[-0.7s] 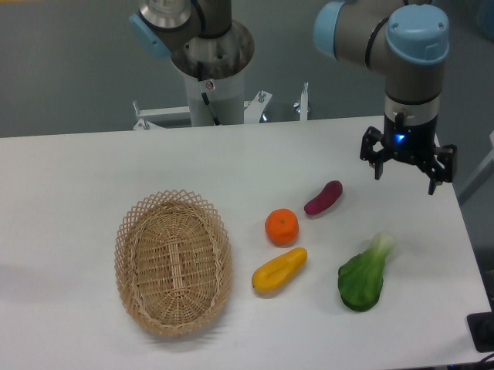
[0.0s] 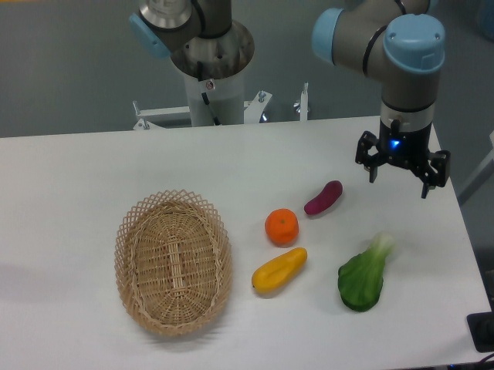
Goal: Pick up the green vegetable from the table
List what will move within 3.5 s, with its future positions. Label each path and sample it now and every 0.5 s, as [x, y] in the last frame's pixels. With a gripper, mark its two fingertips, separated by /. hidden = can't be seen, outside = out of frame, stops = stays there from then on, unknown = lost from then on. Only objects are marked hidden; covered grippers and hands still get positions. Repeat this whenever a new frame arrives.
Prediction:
green bok choy: [365, 275] [365, 275] [365, 275] [365, 275] [365, 275] [366, 277] [373, 279] [381, 280]
gripper: [423, 194]/[375, 180] [410, 200]/[365, 186] [421, 235]/[378, 219] [414, 251]/[377, 228] [411, 258]/[375, 234] [399, 257]/[376, 242] [393, 254]/[382, 247] [411, 247]/[398, 241]

